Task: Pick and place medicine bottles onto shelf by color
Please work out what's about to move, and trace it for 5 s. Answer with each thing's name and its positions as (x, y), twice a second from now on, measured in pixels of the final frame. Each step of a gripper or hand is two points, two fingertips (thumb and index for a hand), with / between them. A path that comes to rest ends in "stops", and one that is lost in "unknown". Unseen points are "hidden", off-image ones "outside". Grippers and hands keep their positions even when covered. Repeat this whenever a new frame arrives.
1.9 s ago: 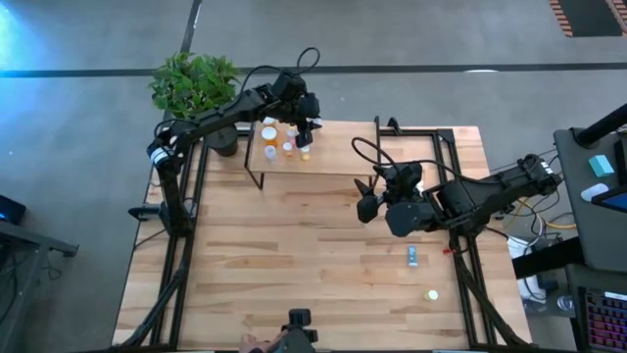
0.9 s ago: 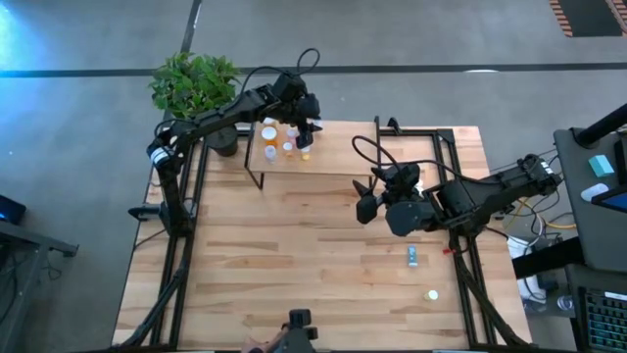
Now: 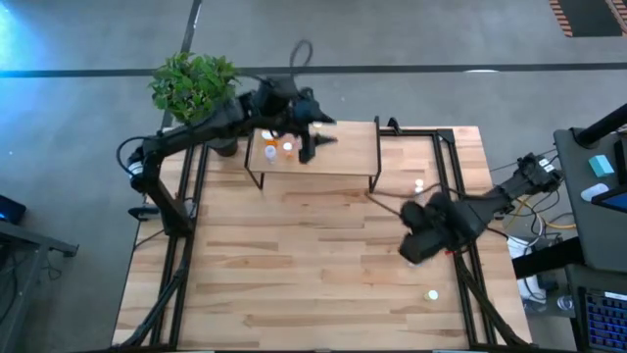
yellow medicine bottle: (431, 295) (431, 295) (431, 295) (427, 292) (422, 290) hidden hidden (389, 223) (385, 218) (382, 220) (381, 222)
robot's left gripper: (334, 120)/(336, 136) (366, 181)/(365, 199) (365, 229)/(365, 246) (358, 240)/(358, 257) (362, 230)/(363, 247) (380, 234)/(381, 250) (384, 238)/(384, 254) (371, 200)/(372, 219) (368, 197)/(370, 214) (381, 206)/(381, 223) (381, 209)/(381, 225)
robot's right gripper: (406, 232)/(416, 218) (445, 281)/(446, 263) (439, 297)/(436, 280) (430, 301)/(425, 285) (422, 296)/(420, 289) (398, 272)/(397, 266) (379, 246)/(379, 240) (383, 229)/(383, 222) (378, 222)/(379, 215) (373, 223)/(374, 216) (373, 225)/(374, 217)

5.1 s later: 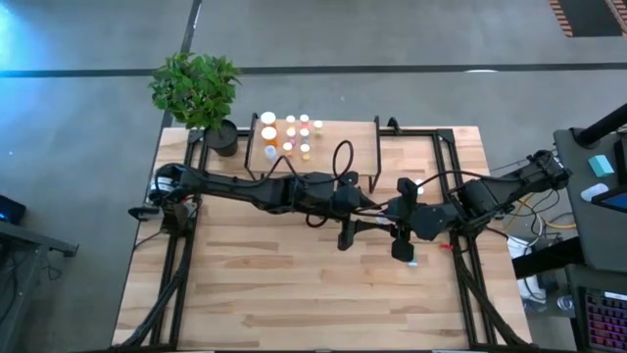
yellow medicine bottle: (381, 222) (381, 222) (382, 222) (392, 216) (400, 206) (400, 205) (400, 205) (400, 205) hidden hidden hidden
blue medicine bottle: (412, 256) (412, 256) (412, 256) (412, 256) (412, 256) hidden hidden hidden (358, 210) (347, 203) (345, 205)
robot's left gripper: (382, 209)/(381, 225) (383, 211)/(382, 223) (382, 210)/(382, 223) (363, 205)/(365, 217) (358, 194)/(360, 208) (352, 195)/(354, 209) (343, 197)/(344, 211) (335, 190)/(337, 205) (340, 200)/(339, 215) (349, 191)/(348, 207) (349, 200)/(347, 214)
robot's right gripper: (374, 225)/(374, 217) (374, 225)/(375, 217) (375, 224)/(378, 208) (409, 225)/(416, 212) (426, 258)/(418, 246) (420, 261)/(413, 252) (423, 254)/(416, 248) (399, 249)/(396, 244) (357, 216)/(358, 209) (342, 208)/(343, 200) (341, 209)/(341, 201)

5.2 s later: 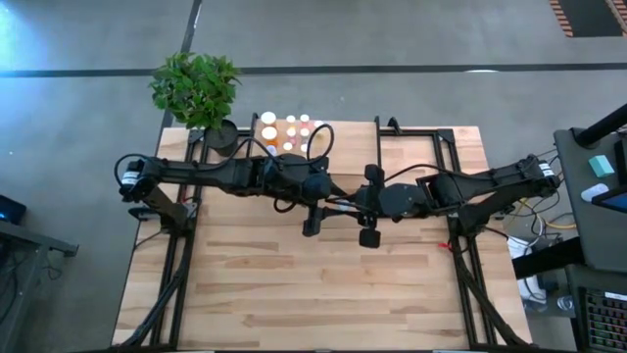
blue medicine bottle: (344, 206) (343, 200) (341, 184) (331, 141) (325, 137) (322, 142) stops
robot's left gripper: (349, 199)/(347, 214) (348, 197)/(348, 206) (348, 181)/(348, 190) (335, 129)/(338, 136) (327, 134)/(330, 140) (322, 134)/(325, 140) (323, 137)/(326, 143) (324, 135)/(327, 141) (323, 130)/(328, 142) (327, 122)/(332, 136) (329, 135)/(334, 149)
robot's right gripper: (341, 209)/(341, 201) (341, 205)/(342, 198) (345, 196)/(350, 184) (357, 187)/(367, 171) (361, 182)/(371, 166) (361, 181)/(371, 166) (361, 181)/(371, 166) (361, 181)/(371, 166) (361, 182)/(371, 166) (384, 172)/(395, 156) (412, 186)/(424, 175)

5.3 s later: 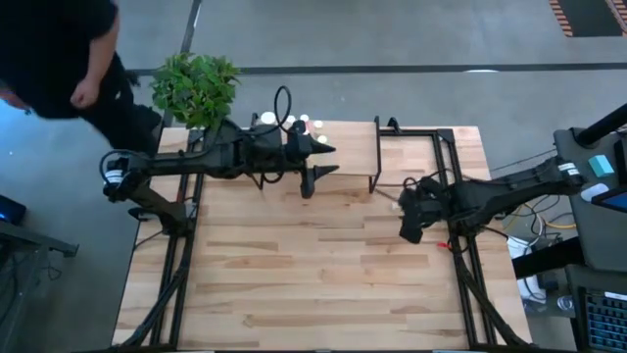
human hand on the left: (72, 101)/(77, 106) (2, 189)/(7, 195) outside outside outside outside outside outside outside outside outside
robot's left gripper: (336, 150)/(339, 165) (327, 155)/(330, 170) (324, 167)/(326, 183) (323, 167)/(325, 182) (315, 168)/(318, 183) (315, 167)/(318, 183) (314, 167)/(319, 181) (317, 165)/(321, 179) (319, 166)/(324, 180) stops
robot's right gripper: (400, 215)/(406, 202) (401, 222)/(403, 209) (398, 220)/(400, 207) (395, 216)/(396, 203) (405, 218)/(401, 205) (406, 219)/(402, 207) (401, 221)/(398, 208) (394, 234)/(392, 221) (404, 225)/(399, 213) (406, 208)/(401, 196) (406, 207)/(400, 196)

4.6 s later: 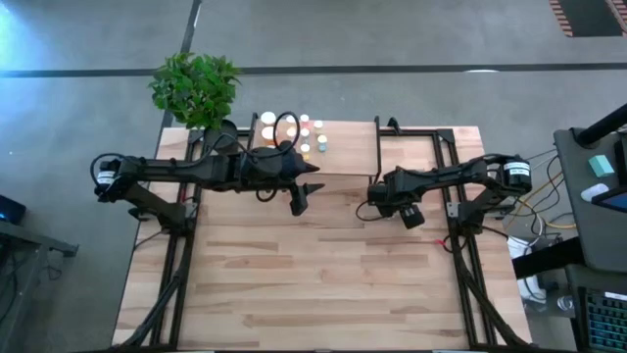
yellow medicine bottle: hidden hidden hidden hidden (351, 209) (349, 198) hidden hidden (332, 185) (331, 186) (330, 180)
robot's left gripper: (320, 169)/(324, 184) (319, 166)/(324, 180) (316, 163)/(323, 176) (305, 164)/(312, 176) (307, 161)/(314, 173) (305, 159)/(312, 171) (305, 159)/(312, 171) (312, 166)/(319, 178) (332, 171)/(336, 185) (335, 176)/(337, 189) (335, 179)/(337, 186)
robot's right gripper: (406, 206)/(401, 195) (406, 208)/(400, 197) (396, 208)/(395, 204) (363, 221)/(362, 215) (350, 220)/(350, 214) (355, 198)/(355, 193) (363, 179)/(363, 174) (356, 182)/(357, 176) (332, 192)/(333, 186) stops

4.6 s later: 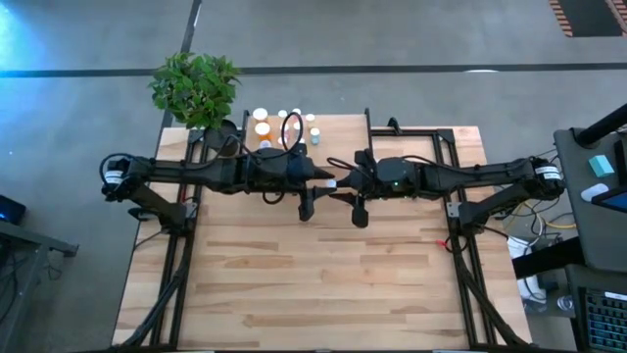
yellow medicine bottle: (331, 186) (329, 178) (327, 170) (318, 154) (317, 150) stops
robot's left gripper: (335, 177)/(337, 188) (335, 178)/(336, 186) (331, 165)/(334, 172) (321, 145)/(324, 151) (320, 146)/(323, 152) (318, 144)/(321, 150) (317, 137)/(324, 149) (322, 121)/(331, 135) (324, 118)/(331, 134) (313, 110)/(320, 127) (308, 105)/(315, 122)
robot's right gripper: (329, 194)/(329, 187) (330, 191)/(330, 184) (334, 186)/(339, 171) (343, 182)/(352, 165) (344, 182)/(353, 165) (347, 184)/(356, 168) (358, 191)/(366, 175) (408, 184)/(419, 168) (417, 186)/(432, 175) (414, 188)/(430, 180) (416, 193)/(429, 187)

